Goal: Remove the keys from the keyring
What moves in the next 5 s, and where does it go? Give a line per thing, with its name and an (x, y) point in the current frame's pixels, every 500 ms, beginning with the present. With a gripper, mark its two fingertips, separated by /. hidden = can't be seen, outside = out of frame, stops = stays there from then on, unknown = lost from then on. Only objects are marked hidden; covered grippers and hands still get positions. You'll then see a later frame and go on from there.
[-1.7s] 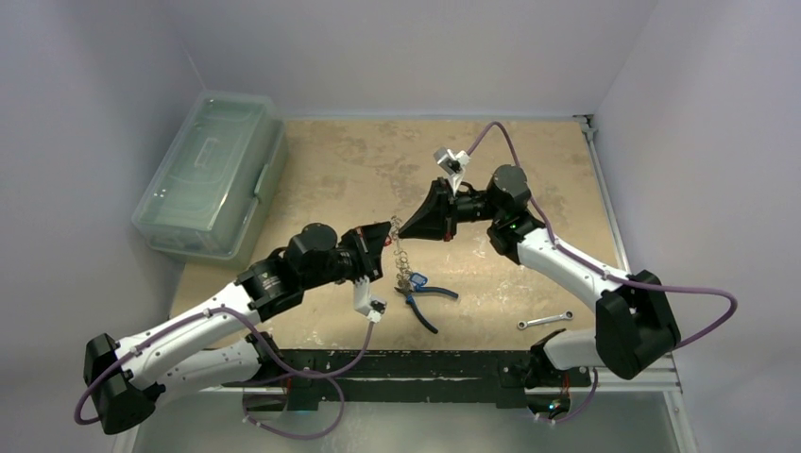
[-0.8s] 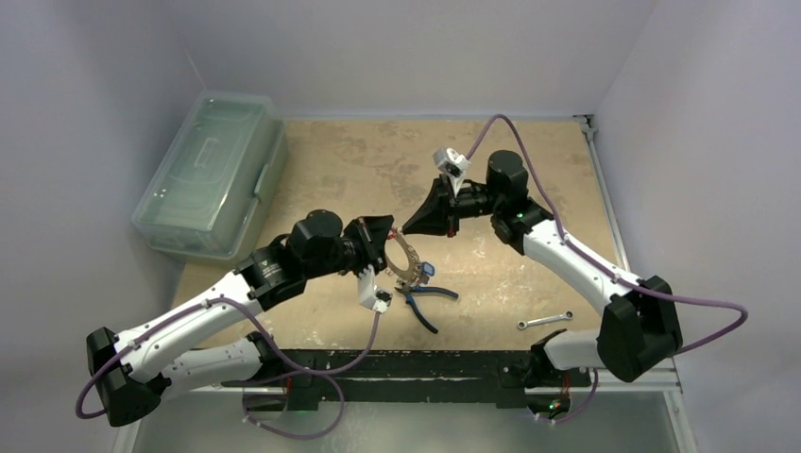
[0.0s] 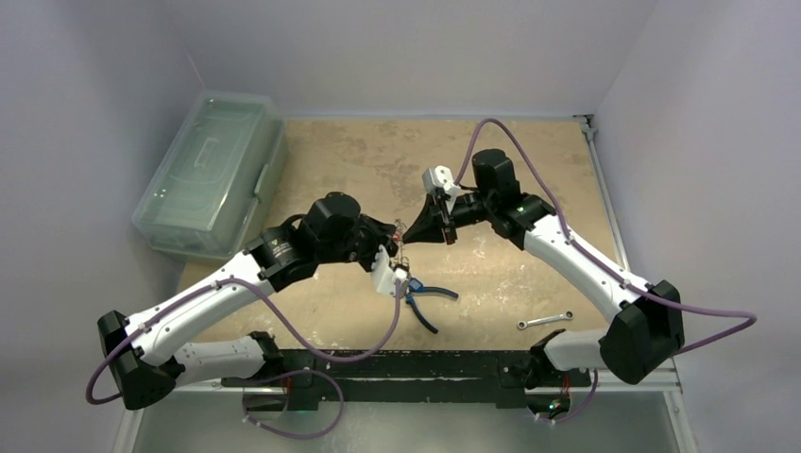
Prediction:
large metal keyring with keys: (402, 258) (405, 264) (413, 255) (407, 238) (410, 252) (403, 262) stops
robot's right gripper: (403, 238)/(403, 237) (414, 229)/(412, 212) (424, 226)/(425, 208) (425, 233)/(425, 218) (418, 233)/(417, 218) (418, 240)/(415, 223) (408, 254)/(404, 242) (404, 253)/(402, 247) (403, 248)/(402, 247) (401, 242)/(401, 241) (403, 237)/(403, 237)

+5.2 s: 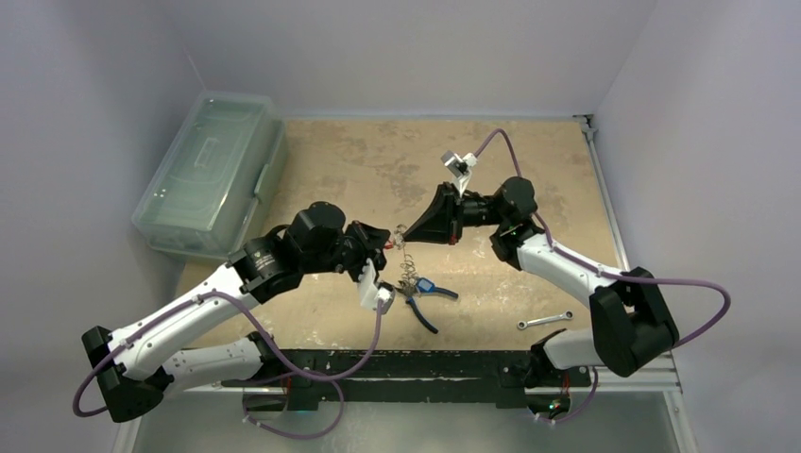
large metal keyring with keys: (405, 262) (386, 268) (394, 267) (399, 275) (390, 274) (402, 274) (406, 283) (396, 279) stops
robot's right gripper: (403, 235)/(403, 235) (404, 233)/(404, 233) (410, 243)/(407, 236) (410, 250)/(407, 239) (410, 255)/(407, 242) (406, 257)/(402, 242) (406, 264)/(402, 252) (406, 268)/(402, 256) (406, 269)/(403, 261) stops

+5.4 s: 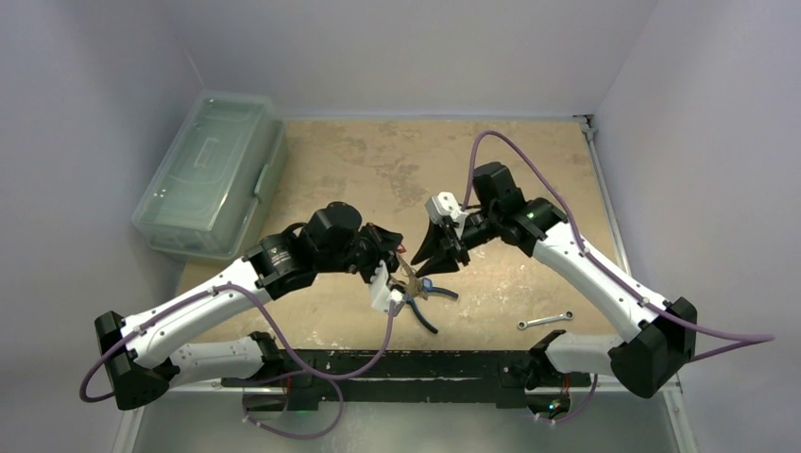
robot's left gripper: (403, 240)/(403, 241) (404, 243)/(403, 244) (404, 245)/(403, 246) (404, 244)/(403, 245) (404, 244)/(403, 245) (400, 243)/(400, 244) (386, 249)/(386, 250) (388, 245)/(388, 245) (389, 242)/(388, 242) (390, 238)/(389, 239) (392, 236)/(391, 236)
robot's right gripper: (416, 274)/(411, 263) (423, 253)/(419, 242) (409, 260)/(404, 248) (405, 265)/(400, 253) (401, 267)/(398, 259) (399, 262)/(399, 261) (398, 260)/(398, 259) (398, 257)/(398, 257) (396, 254)/(396, 254) (399, 258)/(399, 258) (399, 260)/(399, 260)

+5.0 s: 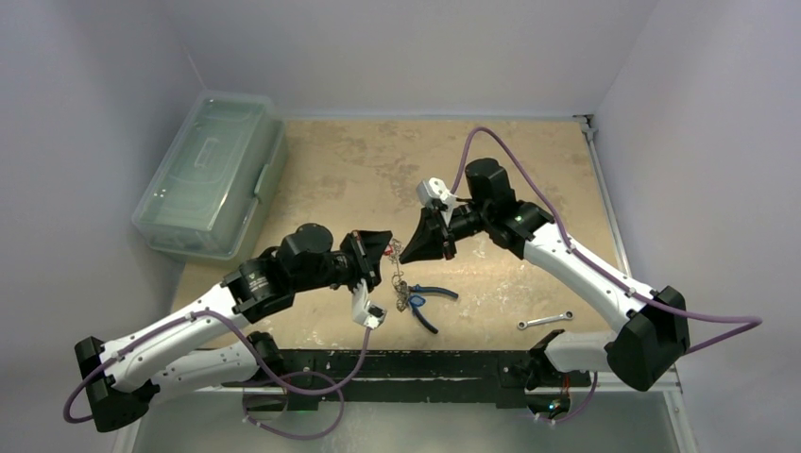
large metal keyring with keys: (399, 275) (398, 279) (403, 278) (409, 269) stops
robot's left gripper: (392, 236)/(392, 237) (396, 242)/(396, 243) (394, 247)/(394, 248) (390, 234)/(390, 235) (397, 220)/(397, 221) (398, 232)/(398, 233) (401, 250)/(401, 251) (404, 250)/(404, 252) (405, 251)/(404, 252) (396, 250)/(396, 251) (395, 258)/(394, 259)
robot's right gripper: (399, 260)/(399, 260) (398, 258)/(398, 257) (417, 234)/(415, 212) (421, 236)/(422, 215) (421, 223)/(424, 207) (420, 229)/(421, 213) (420, 235)/(420, 220) (415, 246)/(415, 233) (409, 252)/(408, 246) stops

